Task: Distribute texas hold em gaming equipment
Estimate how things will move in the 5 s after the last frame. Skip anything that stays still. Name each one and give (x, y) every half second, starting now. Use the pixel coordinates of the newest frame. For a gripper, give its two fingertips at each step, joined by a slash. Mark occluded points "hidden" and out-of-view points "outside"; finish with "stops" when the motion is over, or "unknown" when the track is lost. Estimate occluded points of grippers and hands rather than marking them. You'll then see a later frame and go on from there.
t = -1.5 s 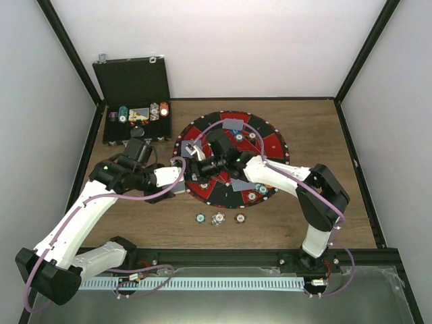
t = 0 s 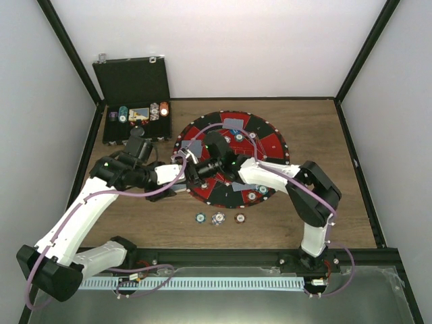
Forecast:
blue-backed playing card: (174, 184) (176, 183) (178, 182) (181, 182) (186, 181) (199, 169) hidden hidden hidden (223, 163) hidden
right gripper: (178, 178)/(179, 184) (179, 177)/(181, 183) (181, 176)/(182, 181) (185, 176)/(186, 180) (188, 175)/(189, 178) (201, 164)/(202, 166) (215, 162)/(216, 165) (221, 172)/(224, 173) (216, 169)/(221, 174) (200, 161)/(206, 171) (187, 165)/(189, 174)

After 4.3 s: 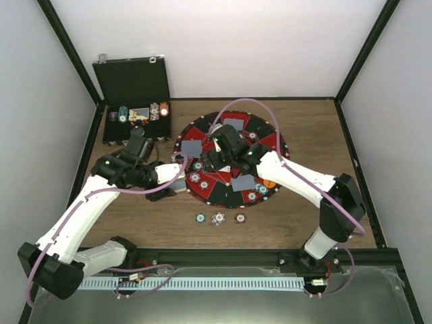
blue-backed playing card: (174, 184) (174, 183) (175, 182) (176, 181) (183, 179) (190, 176) (203, 165) (225, 138) hidden hidden hidden
right gripper: (205, 160)/(212, 170) (190, 164)/(194, 173) (185, 168)/(188, 177) (179, 174)/(180, 181) (184, 174)/(185, 178) (191, 171)/(192, 174) (202, 161)/(203, 163) (226, 144)/(228, 146) (223, 168)/(226, 169) (225, 173)/(229, 174) (207, 166)/(216, 174)

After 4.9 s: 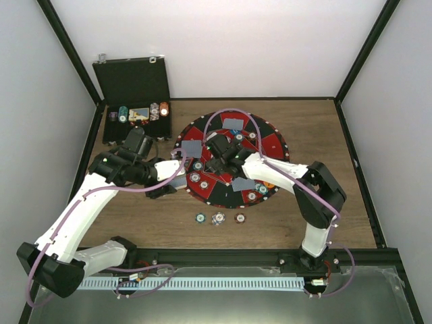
blue-backed playing card: (174, 181) (174, 180) (174, 180) (175, 179) (178, 178) (184, 176) (194, 171) (227, 149) (240, 150) stops
right gripper: (209, 166)/(217, 173) (201, 165)/(209, 175) (188, 167)/(191, 175) (183, 170)/(185, 177) (182, 172)/(183, 177) (187, 170)/(188, 173) (195, 165)/(196, 167) (230, 144)/(231, 146) (242, 144)/(243, 147) (243, 144)/(248, 148) (245, 129)/(251, 138)

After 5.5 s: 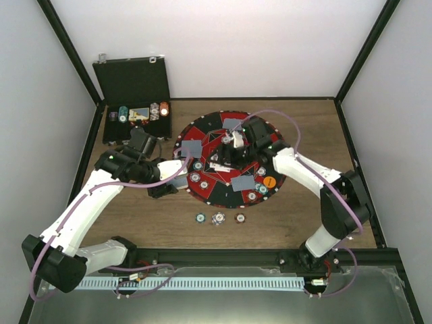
blue-backed card deck: (175, 182) (175, 182) (175, 181) (175, 181) (175, 181) (174, 184) (164, 185) (156, 185) (148, 194) (146, 199) (146, 200)
blue-backed playing card: (175, 182) (175, 181) (175, 180) (181, 179) (189, 176) (215, 158) (231, 156) (239, 159) stops
left gripper: (180, 176)/(177, 188) (180, 176)/(177, 188) (180, 176)/(177, 188) (180, 176)/(177, 188) (179, 176)/(176, 188) (178, 179)/(175, 190) (168, 181)/(166, 191) (160, 182)/(158, 192) (151, 192)/(149, 201) (152, 183)/(145, 194) (156, 165)/(143, 177)
right gripper: (210, 156)/(215, 166) (190, 166)/(193, 176) (179, 173)/(180, 180) (182, 175)/(183, 178) (189, 170)/(190, 174) (215, 153)/(216, 156) (231, 152)/(232, 155) (240, 150)/(245, 156) (244, 141)/(252, 152) (262, 139)/(264, 154) (282, 144)/(281, 160)

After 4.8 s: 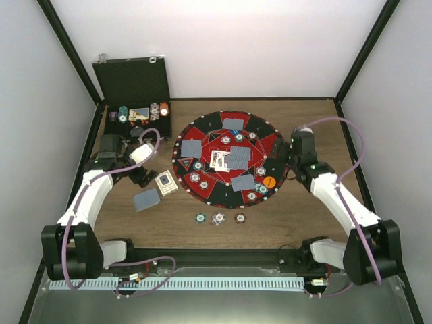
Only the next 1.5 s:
left gripper: (155, 173)/(144, 185) (153, 161)/(132, 169) (148, 155)/(115, 157) (147, 153)/(114, 157)
right gripper: (277, 140)/(273, 157) (287, 146)/(299, 158) (294, 148)/(325, 155) (289, 149)/(323, 154)

